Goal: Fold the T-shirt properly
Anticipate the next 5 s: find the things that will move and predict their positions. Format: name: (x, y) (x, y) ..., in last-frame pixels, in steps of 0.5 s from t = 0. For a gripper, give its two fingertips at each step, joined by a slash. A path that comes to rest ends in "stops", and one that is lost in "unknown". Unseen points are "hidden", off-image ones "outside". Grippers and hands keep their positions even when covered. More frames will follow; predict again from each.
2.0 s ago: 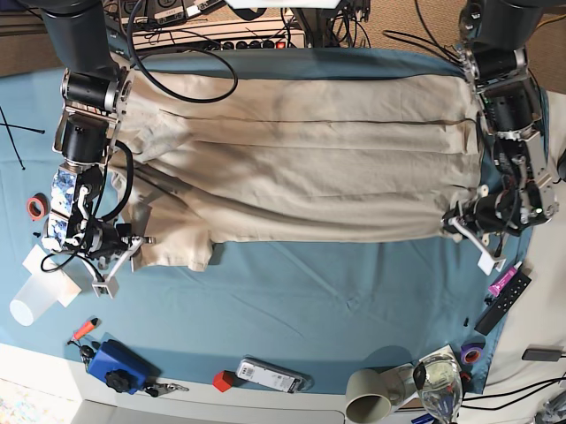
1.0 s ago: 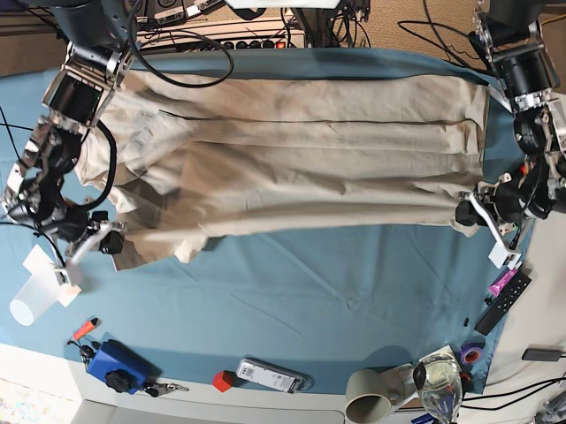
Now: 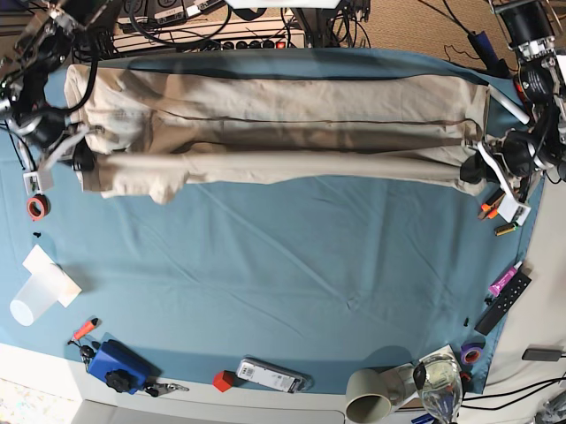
beige T-shirt: (270, 129) (270, 125) (270, 123) (270, 123) (270, 123) (268, 122) (262, 122) (260, 123) (244, 123) (215, 124) (206, 123)
robot's left gripper: (464, 181)/(462, 181) (462, 163)/(460, 162) (460, 151)/(458, 151) (466, 140)/(451, 134) (490, 144)/(466, 139) (476, 125)/(453, 124) (445, 116)/(441, 115) (462, 145)/(458, 144) (429, 143)/(424, 141) (321, 130)/(317, 126) (251, 131)/(247, 127)
robot's right gripper: (93, 157)/(92, 158) (99, 117)/(98, 118) (101, 99)/(100, 100) (101, 97)/(100, 98) (107, 89)/(96, 91) (107, 89)/(96, 91) (107, 89)/(96, 91) (107, 94)/(96, 96) stops

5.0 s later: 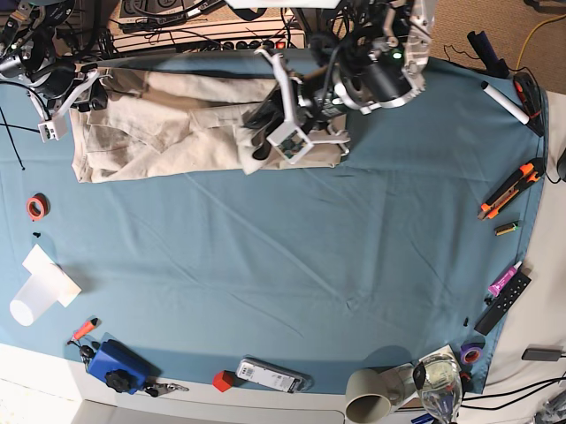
robot's left gripper: (251, 131)/(247, 127) (251, 146)/(232, 126) (277, 154)/(262, 143) (282, 110)/(281, 109) (270, 112)/(270, 112) (268, 105)/(267, 104) (267, 102)/(266, 102) (266, 102)/(266, 101) (262, 105)/(261, 104) stops
robot's right gripper: (106, 96)/(95, 98) (106, 96)/(95, 98) (106, 96)/(95, 98) (107, 96)/(95, 98) (102, 109)/(91, 111) (60, 130)/(48, 130) (60, 117)/(35, 119) (81, 118)/(63, 114) (94, 111)/(80, 106) (103, 128)/(92, 125) (114, 115)/(99, 112)

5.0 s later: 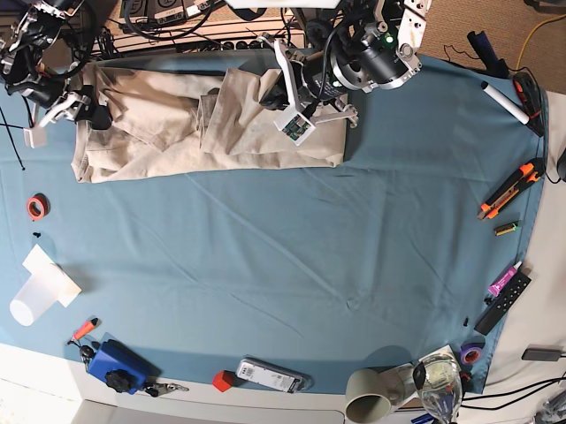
beige T-shirt: (208, 122) (202, 126) (187, 134) (185, 138) (183, 142) (191, 142) (198, 142) (200, 143) (200, 143) (198, 140) (197, 135)
robot's left gripper: (262, 106)/(261, 105) (262, 105)/(261, 105) (263, 103)/(262, 103) (273, 94)/(273, 93) (299, 86)/(299, 85) (298, 87)/(298, 87) (298, 92)/(298, 92) (303, 92)/(302, 92) (301, 96)/(301, 95) (301, 97)/(300, 96) (300, 100)/(299, 100)
robot's right gripper: (114, 115)/(99, 112) (126, 116)/(123, 117) (51, 169)/(47, 169) (73, 185)/(70, 185) (118, 177)/(115, 177) (203, 152)/(200, 154) (210, 129)/(199, 138) (183, 147)/(172, 159) (136, 161)/(123, 168) (184, 116)/(173, 125) (189, 93)/(179, 102)

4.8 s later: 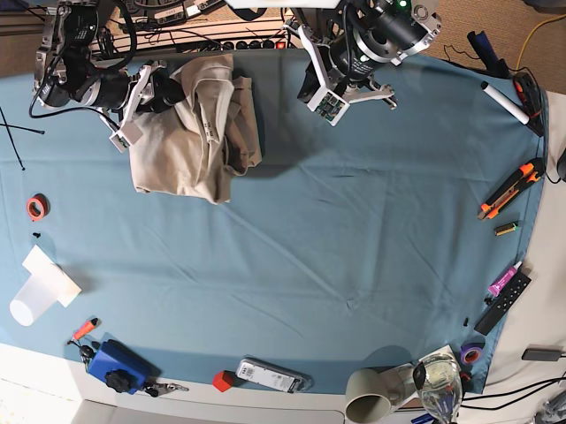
robot's left gripper: (300, 100)/(299, 100) (300, 100)/(299, 100) (300, 101)/(299, 100) (300, 101)/(299, 101) (311, 108)/(310, 107) (399, 149)/(399, 149) (456, 77)/(455, 77) (454, 37)/(453, 37) (433, 135)/(432, 135) (368, 150)/(340, 139) (273, 128)/(247, 113)
robot's right gripper: (181, 86)/(169, 94) (193, 132)/(183, 143) (213, 103)/(203, 110) (179, 121)/(168, 129) (172, 101)/(161, 107) (121, 144)/(106, 152) (116, 87)/(101, 93) (130, 40)/(115, 45) (128, 68)/(114, 72) (110, 96)/(94, 100) (89, 100)/(73, 102)

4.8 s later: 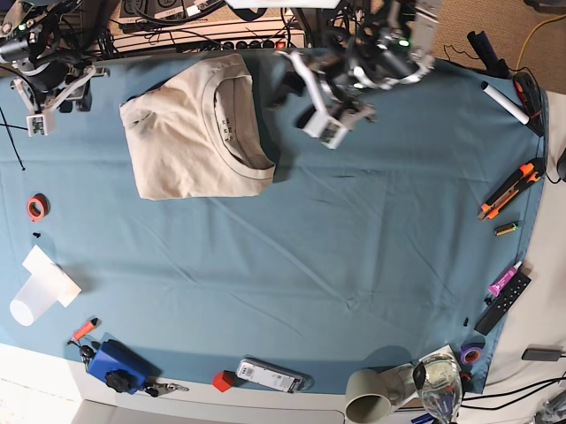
beige T-shirt: (196, 133) (196, 134) (195, 134) (195, 134) (192, 133) (189, 132) (182, 139) (176, 145) stops
robot's left gripper: (292, 126)/(266, 109) (255, 125)/(231, 114) (264, 146)/(239, 138) (245, 137)/(220, 130) (252, 139)/(226, 132) (237, 133)/(213, 127) (210, 124)/(206, 122) (207, 145)/(204, 143) (208, 152)/(204, 149) (203, 173)/(187, 157) (213, 186)/(196, 168)
robot's right gripper: (91, 98)/(74, 100) (89, 101)/(73, 103) (88, 100)/(72, 102) (88, 100)/(72, 102) (88, 98)/(72, 100) (88, 98)/(72, 99) (88, 98)/(72, 100) (88, 103)/(72, 104) (87, 109)/(71, 110) (87, 116)/(70, 118) (83, 124)/(66, 125)

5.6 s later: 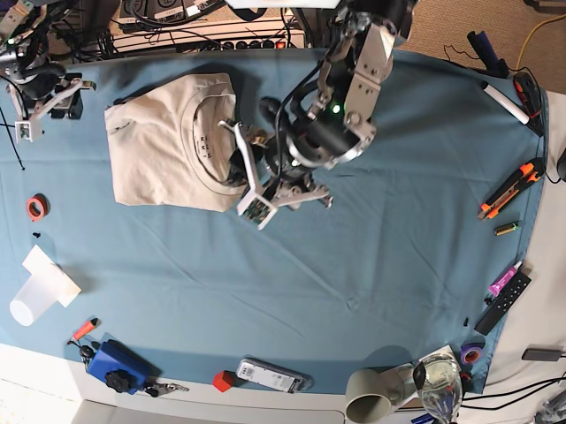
beige T-shirt: (175, 145) (175, 145) (175, 145) (175, 145) (177, 145) (184, 144) (186, 142) (190, 137) (192, 138) (217, 151) (214, 163)
robot's left gripper: (248, 199)/(227, 184) (263, 180)/(242, 164) (263, 166)/(242, 150) (262, 162)/(241, 146) (254, 152)/(233, 137) (251, 139)/(231, 126) (226, 126)/(208, 114) (227, 127)/(209, 115) (244, 134)/(225, 122) (304, 182)/(282, 175) (317, 180)/(296, 172)
robot's right gripper: (83, 107)/(68, 107) (98, 115)/(87, 117) (87, 127)/(67, 129) (86, 153)/(65, 156) (123, 144)/(107, 144) (147, 143)/(133, 143) (144, 138)/(139, 138) (156, 115)/(153, 115) (162, 121)/(158, 120) (169, 146)/(165, 146) (201, 151)/(195, 153)

